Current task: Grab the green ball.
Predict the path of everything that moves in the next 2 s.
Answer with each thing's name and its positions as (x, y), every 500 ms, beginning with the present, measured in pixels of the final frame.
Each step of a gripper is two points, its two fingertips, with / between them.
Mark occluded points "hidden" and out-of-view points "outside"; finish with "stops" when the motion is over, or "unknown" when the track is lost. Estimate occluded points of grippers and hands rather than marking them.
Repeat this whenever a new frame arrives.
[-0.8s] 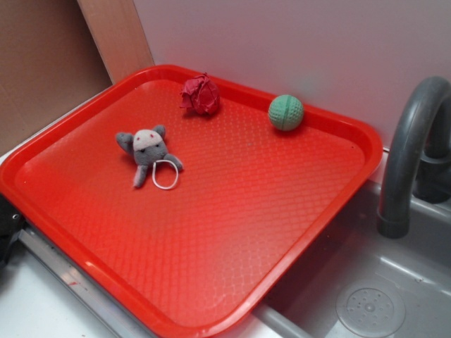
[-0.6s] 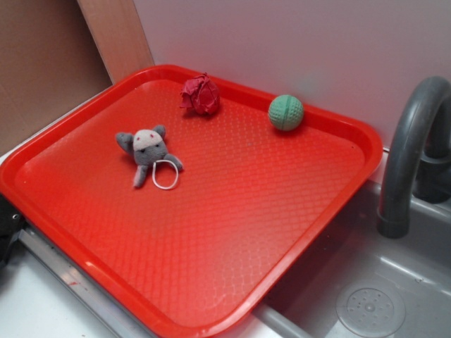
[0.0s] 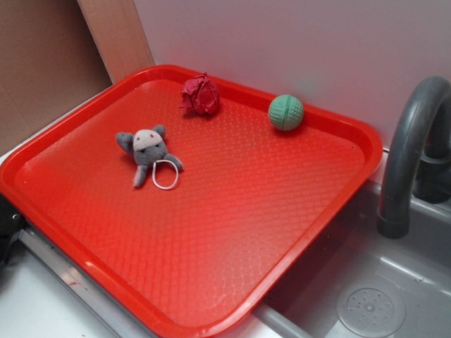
robot's right gripper: outside (75, 51)/(108, 61) (160, 73)/(196, 73) (240, 107)/(273, 111) (274, 118)/(308, 127)

